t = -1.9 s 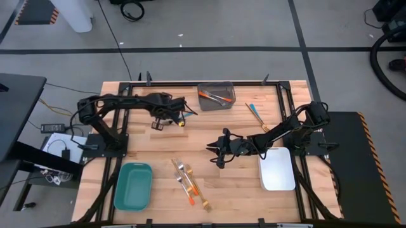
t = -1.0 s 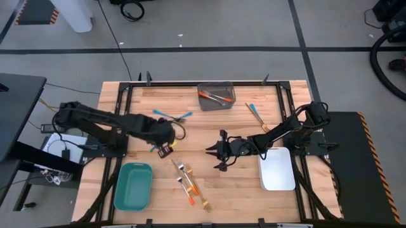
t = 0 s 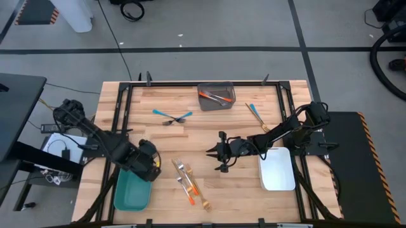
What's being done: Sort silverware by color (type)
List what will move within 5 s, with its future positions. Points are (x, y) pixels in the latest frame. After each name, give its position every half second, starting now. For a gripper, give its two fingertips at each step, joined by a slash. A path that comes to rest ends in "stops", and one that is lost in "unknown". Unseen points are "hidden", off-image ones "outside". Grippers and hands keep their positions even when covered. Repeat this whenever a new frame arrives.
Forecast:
robot's left gripper: (149, 165)/(150, 166) (143, 175)/(143, 176) (133, 186)/(134, 186) (133, 186)/(134, 187) (132, 185)/(134, 186) (132, 179)/(136, 181) (136, 166)/(140, 169) (147, 151)/(149, 155) (160, 139)/(162, 143) (178, 143)/(178, 147) (190, 147)/(189, 152)

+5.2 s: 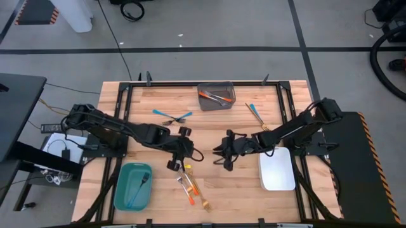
robot's left gripper: (192, 150)/(190, 155) (192, 162)/(189, 166) (186, 157)/(184, 161) (188, 157)/(186, 161) (191, 163)/(189, 168) (193, 176)/(191, 180) (191, 180)/(189, 184) (195, 179)/(193, 183) (196, 178)/(194, 182) (196, 177)/(194, 179) (195, 176)/(195, 176)

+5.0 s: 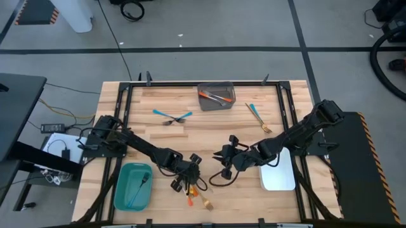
gold fork: (194, 183) (194, 174) (196, 163) (202, 147) (206, 140) (209, 140) (214, 141) (217, 142) (223, 148) (230, 155) hidden
robot's left gripper: (195, 176)/(195, 176) (194, 166)/(194, 166) (202, 156)/(202, 156) (204, 146)/(204, 146) (208, 141)/(208, 141) (213, 141)/(213, 141) (216, 143)/(216, 143) (217, 141)/(217, 142) (217, 139)/(217, 146) (208, 141)/(207, 147) (207, 139)/(206, 145)
robot's right gripper: (213, 157)/(214, 154) (216, 158)/(216, 155) (217, 155)/(218, 150) (220, 148)/(221, 143) (219, 145)/(219, 140) (222, 141)/(221, 136) (222, 140)/(222, 136) (222, 140)/(222, 139) (224, 145)/(224, 145) (242, 155)/(242, 155) (265, 152)/(264, 151)

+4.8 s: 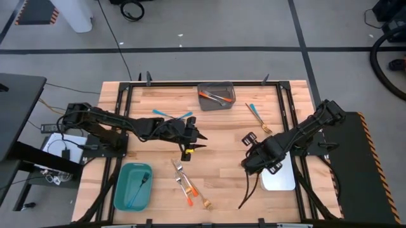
gold fork: hidden hidden hidden hidden hidden (277, 161) (275, 165) (273, 166) (275, 168) (274, 166) (273, 170)
robot's left gripper: (207, 140)/(206, 146) (207, 137)/(206, 143) (207, 135)/(207, 141) (207, 134)/(207, 140) (206, 135)/(206, 141) (205, 135)/(204, 141) (206, 131)/(205, 137) stops
robot's right gripper: (258, 153)/(257, 153) (267, 156)/(266, 156) (271, 159)/(270, 159) (275, 160)/(275, 159) (274, 160)/(274, 159) (275, 166)/(275, 166) (275, 169)/(276, 169) (274, 171)/(274, 171) stops

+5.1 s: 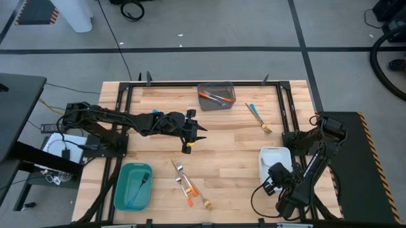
robot's left gripper: (207, 131)/(206, 137) (207, 131)/(206, 137) (203, 134)/(203, 140) (200, 143)/(199, 149) (194, 153)/(193, 159) (184, 157)/(183, 162) (181, 163)/(179, 168) (182, 164)/(180, 169) (185, 164)/(184, 170) (186, 163)/(185, 169) (189, 164)/(187, 169)
robot's right gripper: (276, 173)/(278, 172) (280, 176)/(283, 174) (273, 174)/(276, 171) (263, 166)/(265, 162) (245, 163)/(246, 159) (246, 148)/(247, 144) (245, 144)/(245, 140) (246, 136)/(247, 133) (252, 127)/(253, 124) (255, 119)/(257, 117) (256, 118)/(258, 116)

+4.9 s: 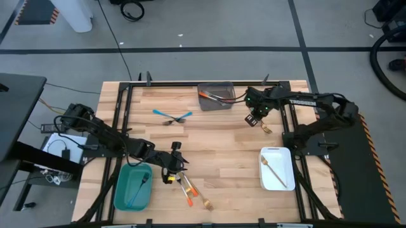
gold fork: (259, 119) (259, 119) (260, 119) (260, 119) (260, 119) (259, 119) (258, 118) (256, 118) (253, 122) (248, 129) (244, 139)
robot's left gripper: (189, 164)/(188, 169) (189, 164)/(187, 169) (188, 164)/(187, 169) (188, 163)/(186, 169) (188, 163)/(186, 169) (188, 163)/(186, 169) (188, 163)/(186, 169) (188, 163)/(186, 169) (186, 163)/(185, 169) (186, 158)/(185, 164) (186, 148)/(185, 154)
robot's right gripper: (255, 117)/(257, 115) (257, 119)/(259, 117) (258, 120)/(260, 118) (259, 119)/(259, 119) (258, 120)/(258, 120) (258, 121)/(259, 119) (257, 121)/(259, 119) (257, 122)/(258, 122) (252, 127)/(252, 127) (247, 133)/(248, 133) (238, 143)/(238, 143)

